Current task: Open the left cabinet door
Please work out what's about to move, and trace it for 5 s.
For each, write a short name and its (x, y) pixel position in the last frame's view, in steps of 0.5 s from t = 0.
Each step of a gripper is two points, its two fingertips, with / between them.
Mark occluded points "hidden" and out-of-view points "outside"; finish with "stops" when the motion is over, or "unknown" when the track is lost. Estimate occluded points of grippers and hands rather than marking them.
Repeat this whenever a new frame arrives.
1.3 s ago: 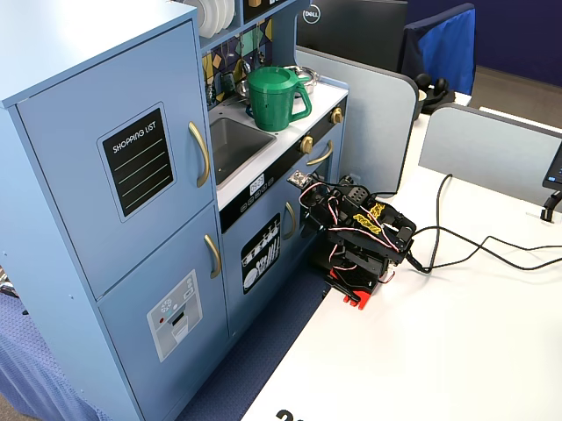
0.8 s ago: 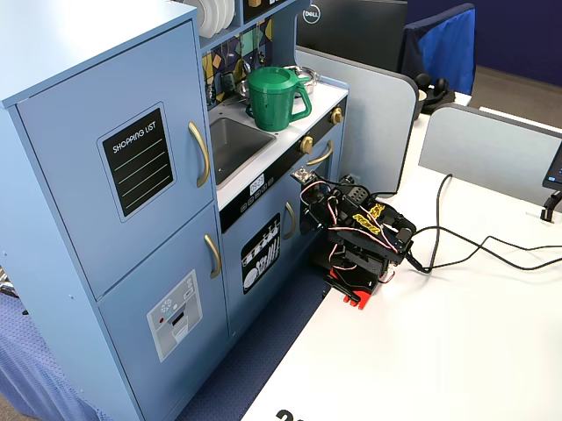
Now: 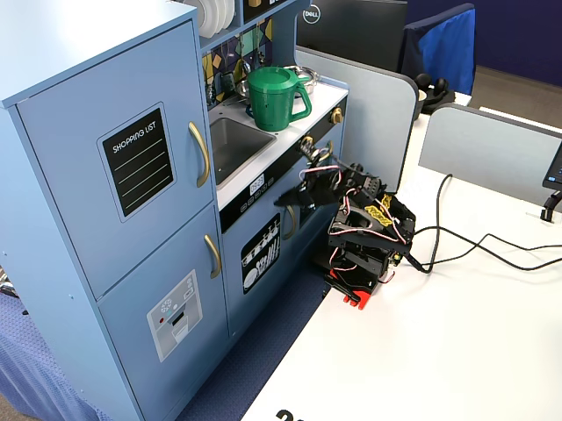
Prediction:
blue cabinet door with shopping list: (126, 155) (126, 155) (126, 155) (126, 155) (129, 157) (133, 158) (137, 160) (143, 163) (148, 167) (157, 179) (162, 188)
black robot gripper: (274, 203)/(278, 199) (245, 177)/(249, 170) (221, 180)/(222, 165) (207, 179)/(210, 161) (214, 178)/(217, 160) (226, 177)/(228, 160) (238, 176)/(239, 160) (234, 180)/(235, 163) (229, 184)/(231, 167) (240, 220)/(239, 203) (243, 218)/(243, 204)

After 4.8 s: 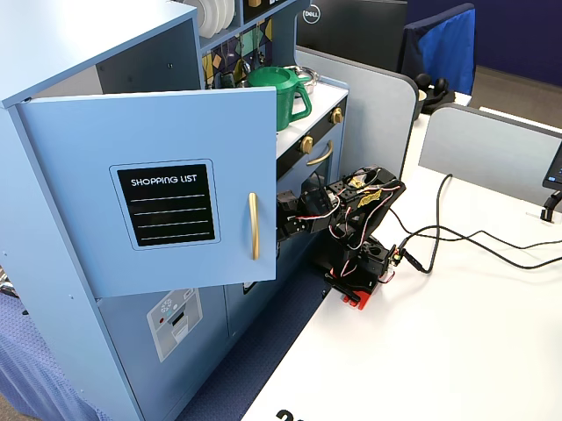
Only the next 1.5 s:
black robot gripper: (249, 246)/(245, 229) (264, 214)/(265, 204) (300, 231)/(303, 226) (302, 236)/(306, 232)

